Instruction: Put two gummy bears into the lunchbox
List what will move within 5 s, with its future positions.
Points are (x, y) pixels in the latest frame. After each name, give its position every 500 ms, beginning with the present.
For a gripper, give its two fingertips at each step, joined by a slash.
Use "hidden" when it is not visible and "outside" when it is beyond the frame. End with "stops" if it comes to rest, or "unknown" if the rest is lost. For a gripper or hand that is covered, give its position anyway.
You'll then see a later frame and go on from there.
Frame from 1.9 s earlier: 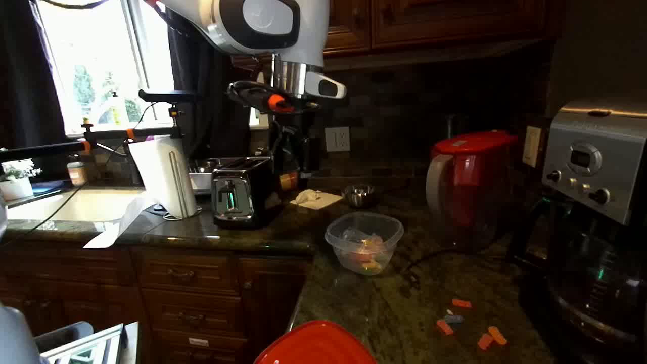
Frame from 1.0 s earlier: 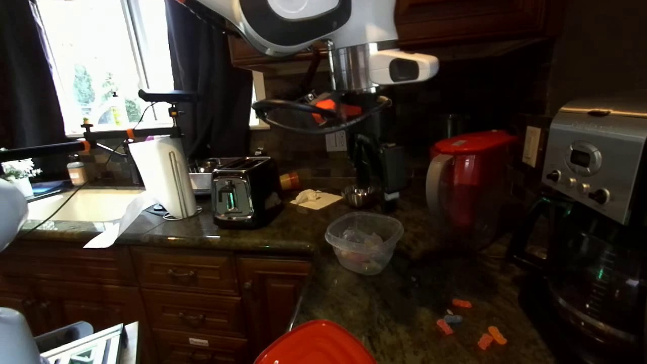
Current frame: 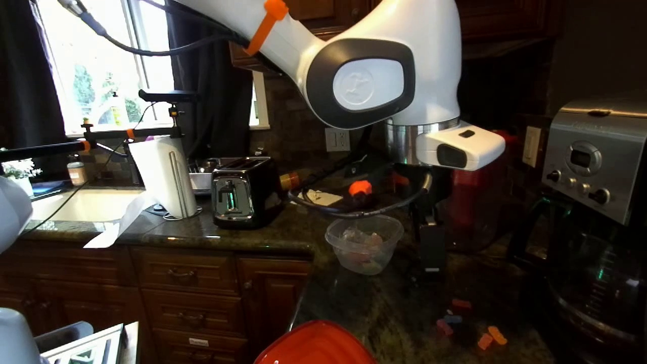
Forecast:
gripper: (430, 279)/(418, 242) (471, 311)/(458, 273) (454, 318)/(443, 285) (458, 322)/(458, 289) (450, 322)/(455, 290) (457, 324)/(462, 292) (462, 331)/(470, 301) (455, 334)/(466, 305) (453, 334)/(466, 306) (445, 332)/(461, 306) (448, 327)/(461, 307)

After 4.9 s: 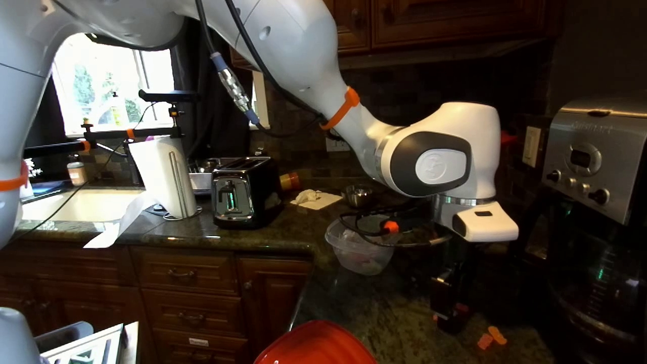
red gummy bear: (460, 307) (463, 316) (468, 310) (443, 280) hidden hidden hidden hidden hidden hidden hidden
gripper: (447, 328)/(461, 306) (456, 321)/(460, 314) (463, 312)/(464, 309) (441, 283)/(442, 280) (414, 236)/(413, 234) (381, 222)/(379, 220) (367, 228)/(357, 220) (378, 229)/(353, 213) (378, 239)/(353, 221) (381, 243)/(357, 225) (384, 242)/(359, 223)

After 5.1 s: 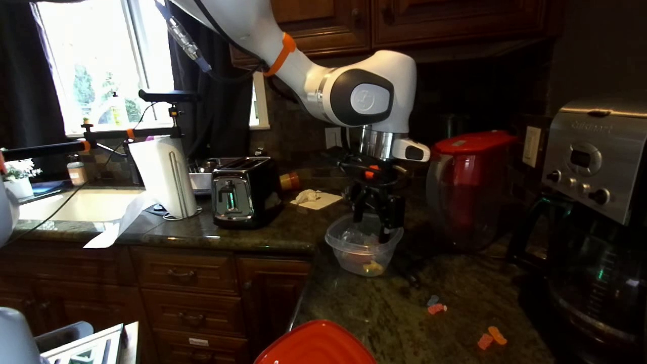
gripper: (384, 242)/(359, 223) (387, 243)/(362, 224) (388, 248)/(362, 230) (387, 247)/(362, 230) (387, 236)/(360, 221) (411, 239)/(385, 221) (450, 274)/(418, 244) (468, 307)/(435, 276) (471, 311)/(438, 279) (459, 322)/(428, 287) (454, 323)/(423, 291)

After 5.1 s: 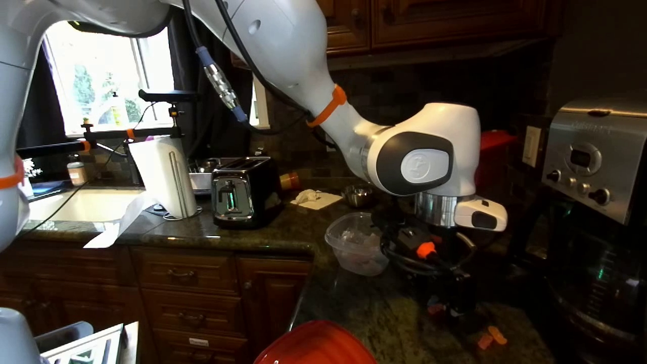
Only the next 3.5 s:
pink-red gummy bear: (436, 308) (432, 308) (429, 296) (424, 263) (384, 233) (367, 229) (372, 248) (375, 266)
gripper: (452, 323)/(423, 293) (440, 310)/(429, 298) (437, 305)/(432, 299) (439, 259)/(434, 255) (395, 229)/(390, 227) (373, 228)/(361, 224) (384, 226)/(356, 218) (395, 228)/(366, 219)

